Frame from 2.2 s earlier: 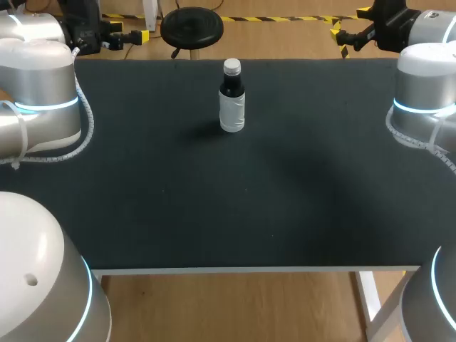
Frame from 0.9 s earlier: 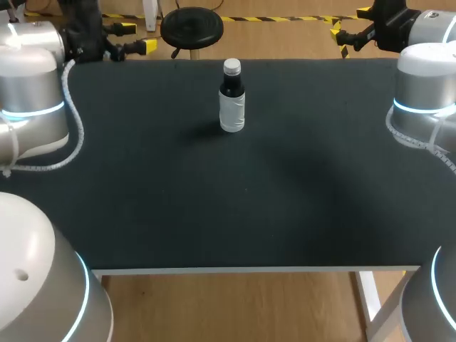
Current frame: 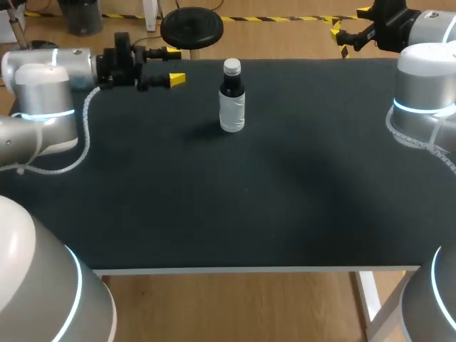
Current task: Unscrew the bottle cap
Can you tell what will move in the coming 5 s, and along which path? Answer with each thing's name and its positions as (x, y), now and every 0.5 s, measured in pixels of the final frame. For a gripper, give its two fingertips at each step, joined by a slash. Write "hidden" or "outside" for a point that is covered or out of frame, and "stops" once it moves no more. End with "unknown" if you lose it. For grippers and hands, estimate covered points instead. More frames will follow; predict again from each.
robot's left gripper: (181, 54)/(184, 73) (199, 55)/(199, 75) (221, 58)/(217, 78) (229, 63)/(223, 82) (235, 66)/(228, 84) (240, 67)/(232, 86) (240, 71)/(234, 82) (236, 69)/(232, 78) stops

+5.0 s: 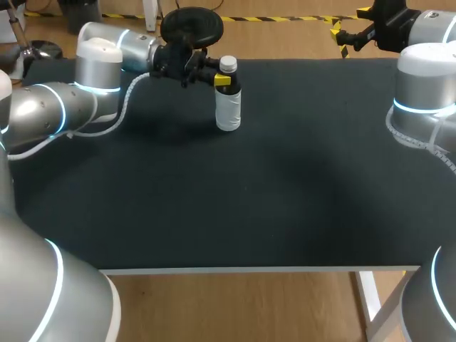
robot's right gripper: (331, 32)/(354, 14) (317, 28)/(340, 11) (282, 43)/(306, 27) (247, 60)/(271, 44) (223, 66)/(247, 50) (213, 70)/(237, 55) (207, 71)/(231, 56) (208, 68)/(232, 53) (210, 63)/(233, 49) (211, 63)/(231, 51) (216, 60)/(226, 54)

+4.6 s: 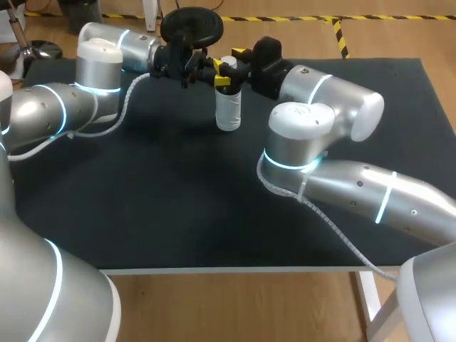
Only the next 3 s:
white bottle cap: (229, 63) (228, 63) (228, 63) (229, 62) (235, 49) (271, 48) (304, 55)
robot's right gripper: (213, 62)/(229, 52) (216, 60)/(227, 54) (216, 61)/(223, 54) (219, 62)/(223, 54) (223, 51)/(222, 43) (264, 37)/(261, 29) (307, 72)/(304, 65)

